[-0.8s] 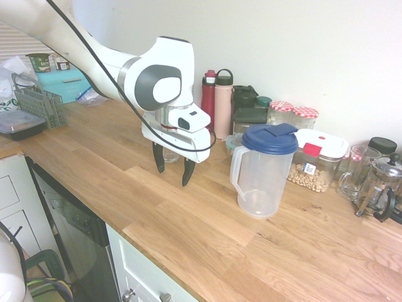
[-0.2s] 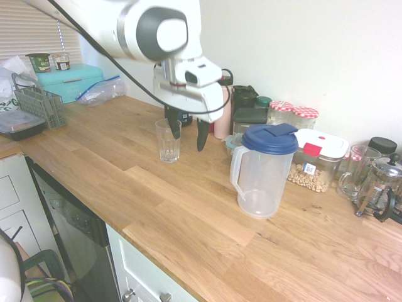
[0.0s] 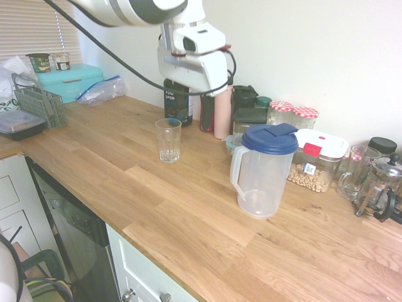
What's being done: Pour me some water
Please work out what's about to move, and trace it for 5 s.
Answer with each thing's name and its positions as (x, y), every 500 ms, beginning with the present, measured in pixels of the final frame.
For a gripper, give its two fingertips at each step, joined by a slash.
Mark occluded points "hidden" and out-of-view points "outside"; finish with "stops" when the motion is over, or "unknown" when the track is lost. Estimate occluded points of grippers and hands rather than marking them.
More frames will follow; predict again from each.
clear plastic pitcher with blue lid: (263, 170) (263, 170) (263, 170) (263, 170) (263, 170) (263, 170) (263, 166) (256, 152) (221, 134) (185, 123) (178, 125)
gripper: (204, 129)/(184, 118) (228, 123)/(207, 110) (240, 164)/(214, 146) (249, 174)/(224, 158) (252, 172)/(229, 157) (246, 167)/(233, 159) (246, 164)/(244, 162) (242, 148)/(239, 146) (209, 124)/(205, 123) (186, 108)/(182, 107) (180, 103)/(177, 103)

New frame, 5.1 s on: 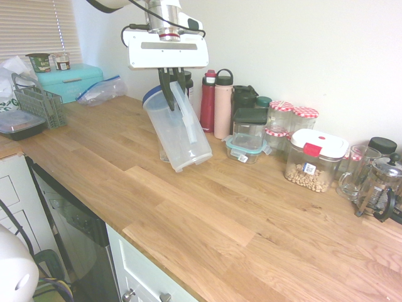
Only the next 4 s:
clear plastic pitcher with blue lid: (177, 126) (181, 125) (185, 128) (188, 102) (206, 101) (239, 132) (262, 148) (259, 157) (260, 164)
gripper: (179, 104)/(176, 105) (183, 99)/(180, 100) (185, 103)/(182, 103) (189, 83)/(186, 83) (203, 74)/(199, 74) (238, 121)/(234, 120) (250, 146)/(247, 145) (241, 157)/(238, 156) (244, 163)/(241, 161)

